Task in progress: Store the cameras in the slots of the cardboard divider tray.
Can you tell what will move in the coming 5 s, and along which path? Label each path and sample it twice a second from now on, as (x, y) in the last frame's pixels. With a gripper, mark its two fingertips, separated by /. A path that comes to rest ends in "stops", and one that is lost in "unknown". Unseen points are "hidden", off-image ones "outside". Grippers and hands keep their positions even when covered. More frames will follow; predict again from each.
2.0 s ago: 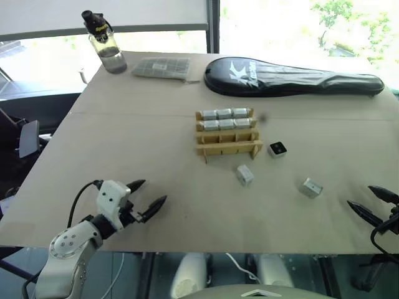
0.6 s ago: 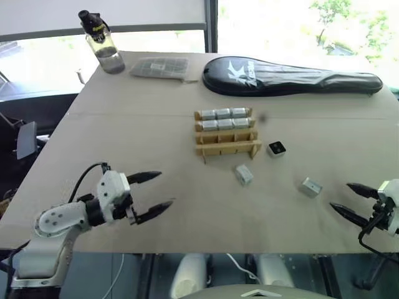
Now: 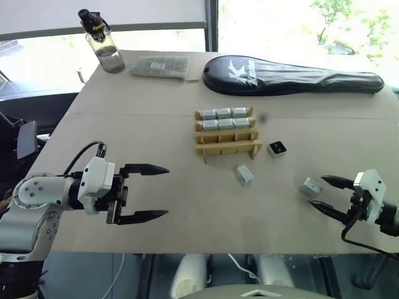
small silver camera: (311, 188) (295, 172) (274, 151) (231, 133) (200, 139) stops
small silver camera: (244, 175) (242, 175) (239, 174) (239, 175) (239, 175) (236, 174) stops
small silver camera with black face: (277, 149) (274, 149) (272, 149) (271, 148) (271, 147) (267, 146) stops
left gripper: (170, 171)/(169, 211) (164, 165)/(164, 204) (157, 157)/(159, 195) (145, 148)/(152, 183) (117, 157)/(133, 191) (120, 162)/(136, 194) (122, 163)/(138, 194) (128, 161)/(143, 192) (138, 152)/(152, 184) stops
right gripper: (320, 177)/(308, 201) (299, 161)/(289, 181) (274, 143)/(269, 157) (229, 125)/(230, 137) (196, 133)/(202, 144) (195, 130)/(201, 141) (195, 131)/(201, 143) (195, 132)/(199, 152) (201, 121)/(204, 142) (201, 129)/(207, 149) (200, 131)/(206, 143)

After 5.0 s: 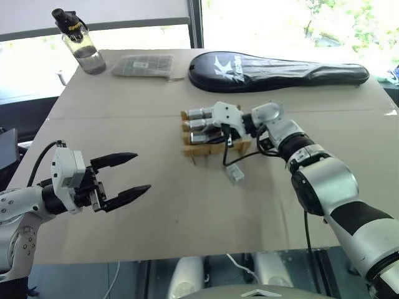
small silver camera: (235, 174) (232, 173) (231, 173) (233, 173) (236, 173) (237, 172) (236, 172) (234, 172) (230, 168) (221, 139) (217, 136)
left gripper: (138, 154)/(152, 186) (140, 157)/(153, 188) (142, 160)/(155, 191) (146, 157)/(157, 188) (149, 154)/(159, 185) (153, 151)/(161, 182) (158, 148)/(163, 179) (158, 151)/(161, 184) (157, 160)/(158, 193) (152, 159)/(154, 192) (144, 163)/(149, 197)
right gripper: (200, 131)/(206, 143) (198, 130)/(201, 142) (204, 133)/(205, 146) (228, 137)/(222, 154) (253, 141)/(240, 161) (265, 163)/(245, 180) (252, 168)/(229, 180) (243, 167)/(226, 179) (235, 164)/(227, 172) (224, 133)/(224, 146) (218, 129)/(222, 141)

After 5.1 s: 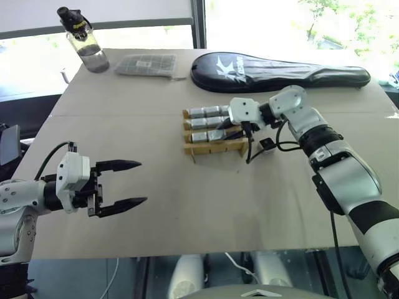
small silver camera with black face: (267, 146) (267, 146) (267, 146) (267, 146) (267, 146) (267, 146) (269, 141) (268, 126) (242, 121) (234, 124) (226, 133)
left gripper: (142, 164)/(148, 198) (141, 163)/(147, 197) (141, 160)/(147, 194) (147, 155)/(152, 189) (154, 146)/(157, 179) (157, 144)/(159, 177) (160, 142)/(162, 175) (186, 121)/(191, 148) (226, 100)/(233, 121) (229, 111)/(234, 130) (221, 122)/(225, 142)
right gripper: (216, 128)/(222, 140) (218, 128)/(223, 140) (219, 122)/(222, 143) (240, 105)/(240, 130) (280, 131)/(260, 144) (277, 143)/(259, 152) (277, 142)/(262, 147) (276, 120)/(264, 135) (245, 112)/(244, 131) (237, 113)/(240, 133) (227, 123)/(234, 140)

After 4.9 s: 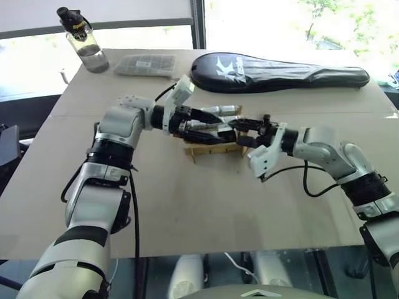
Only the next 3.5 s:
small silver camera with black face: (226, 133) (223, 133) (225, 135) (234, 122) (236, 126) (241, 130) (239, 132) (239, 133)
left gripper: (223, 121)/(226, 141) (217, 125)/(219, 146) (221, 128)/(223, 140) (230, 116)/(233, 126) (232, 121)/(235, 131) (237, 125)/(240, 135) (235, 126)/(237, 137) (233, 126)/(236, 143)
right gripper: (228, 123)/(235, 141) (223, 123)/(232, 139) (221, 121)/(228, 147) (261, 123)/(252, 153) (307, 161)/(286, 180) (311, 166)/(288, 184) (312, 164)/(289, 184) (314, 163)/(291, 183)

